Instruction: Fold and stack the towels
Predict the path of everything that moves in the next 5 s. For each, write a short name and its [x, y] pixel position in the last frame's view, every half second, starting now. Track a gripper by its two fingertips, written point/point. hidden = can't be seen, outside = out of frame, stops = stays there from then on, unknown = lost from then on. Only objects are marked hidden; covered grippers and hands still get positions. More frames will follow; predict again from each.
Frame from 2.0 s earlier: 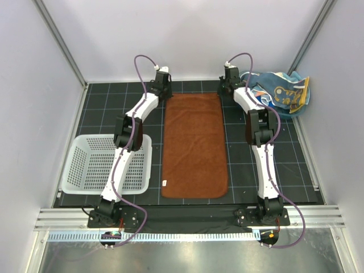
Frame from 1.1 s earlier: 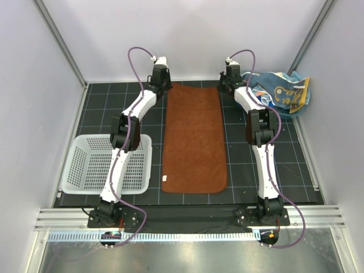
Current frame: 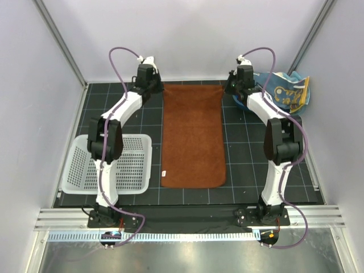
brown towel: [193, 137] [193, 145] [193, 150] [193, 151] [193, 153] [193, 154] stops
robot's left gripper: [163, 85]/[163, 85] [165, 107]/[165, 107] [164, 118]/[164, 118] [161, 119]/[161, 119] [160, 124]/[160, 124] [160, 130]/[160, 130] [162, 137]/[162, 137] [163, 143]/[163, 143] [162, 152]/[162, 152] [160, 156]/[160, 156] [160, 154]/[160, 154]
robot's right gripper: [224, 87]/[224, 87] [229, 104]/[229, 104] [228, 118]/[228, 118] [227, 121]/[227, 121] [226, 127]/[226, 127] [230, 131]/[230, 131] [230, 136]/[230, 136] [230, 144]/[230, 144] [228, 153]/[228, 153] [227, 155]/[227, 155] [228, 152]/[228, 152]

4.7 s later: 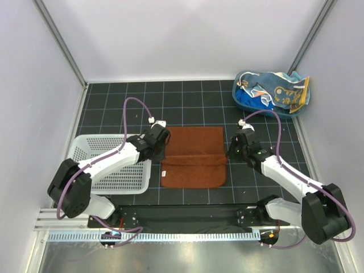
robot's left gripper: [160, 156]/[160, 156] [159, 152]/[159, 152] [159, 151]/[159, 151] [158, 151]/[158, 151] [160, 160]/[160, 160] [159, 165]/[161, 166] [157, 164]/[164, 165] [167, 155]/[173, 156] [169, 158]/[176, 158] [169, 163]/[175, 164] [171, 168]/[177, 169]
robot's right gripper: [227, 155]/[227, 155] [229, 148]/[229, 148] [230, 148]/[230, 148] [230, 146]/[230, 146] [230, 159]/[230, 159] [228, 164]/[228, 164] [227, 163]/[233, 164] [218, 168]/[221, 168] [220, 175]/[223, 176] [220, 168]/[223, 168] [217, 159]/[221, 160]

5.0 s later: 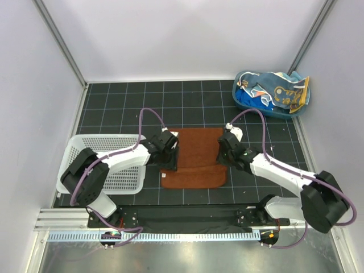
robot's left gripper: [171, 168]/[177, 169] [171, 175]/[177, 176] [169, 176]/[175, 177] [161, 174]/[170, 173] [160, 177]/[169, 176] [161, 178]/[169, 177] [160, 179]/[168, 178] [162, 179]/[166, 178] [165, 177]/[165, 177] [167, 160]/[167, 160] [163, 113]/[163, 113]
robot's right gripper: [217, 159]/[221, 160] [215, 159]/[219, 159] [223, 168]/[227, 169] [224, 169]/[228, 170] [224, 172]/[229, 173] [223, 174]/[230, 175] [222, 175]/[228, 176] [223, 175]/[226, 176] [225, 174]/[226, 174] [224, 162]/[225, 162] [224, 117]/[224, 117]

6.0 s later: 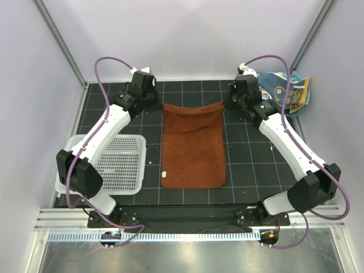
brown towel: [193, 147] [193, 148] [193, 148] [193, 150] [193, 152] [193, 155] [193, 157] stops
robot's left gripper: [163, 106]/[163, 106] [161, 105]/[161, 105] [160, 110]/[160, 110] [158, 116]/[158, 116] [158, 121]/[158, 121] [159, 131]/[159, 131] [160, 140]/[160, 140] [160, 130]/[160, 130] [158, 146]/[158, 146] [161, 158]/[161, 158] [161, 167]/[161, 167]
robot's right gripper: [224, 103]/[225, 103] [226, 106]/[227, 106] [228, 107]/[229, 107] [229, 114]/[230, 114] [230, 119]/[231, 119] [230, 130]/[231, 130] [230, 140]/[231, 141] [231, 136]/[231, 136] [230, 149]/[230, 149] [228, 160]/[229, 160] [227, 169]/[228, 169]

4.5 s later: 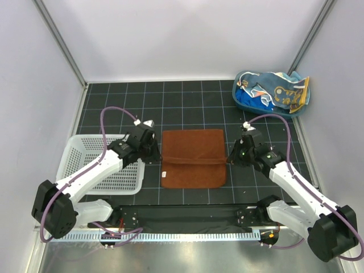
robot's left gripper: [161, 158]/[161, 158] [161, 167]/[161, 167] [159, 174]/[159, 174] [155, 177]/[161, 176] [160, 156]/[167, 155] [163, 142]/[169, 141] [162, 143]/[168, 142] [162, 141]/[167, 141] [163, 138]/[169, 138] [163, 129]/[170, 128] [161, 133]/[168, 132]
robot's right gripper: [228, 160]/[229, 160] [227, 169]/[228, 169] [226, 175]/[227, 175] [225, 177]/[232, 179] [225, 174]/[231, 176] [224, 177]/[230, 180] [224, 180]/[224, 180] [226, 181]/[226, 181] [224, 175]/[231, 177] [220, 147]/[231, 149] [219, 133]/[229, 135]

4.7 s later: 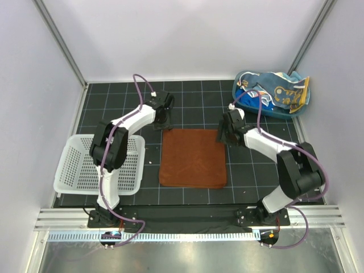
brown towel: [193, 158] [193, 158] [193, 156] [193, 156] [193, 156] [193, 155] [193, 155] [193, 155] [192, 153] [191, 150] [190, 147]
robot's left gripper: [162, 130]/[169, 130] [161, 132]/[168, 132] [163, 130]/[169, 129] [165, 126]/[169, 125] [165, 125]/[171, 123] [161, 127]/[168, 126] [162, 129]/[167, 128] [162, 128]/[166, 128] [164, 127]/[164, 127] [165, 120]/[165, 120] [163, 113]/[163, 113]
robot's right gripper: [219, 140]/[229, 142] [221, 134]/[229, 135] [221, 131]/[226, 132] [219, 127]/[222, 128] [219, 128]/[221, 128] [219, 128]/[221, 128] [219, 128]/[221, 128] [219, 127]/[221, 128] [218, 127]/[219, 127] [219, 121]/[219, 121] [219, 116]/[219, 116]

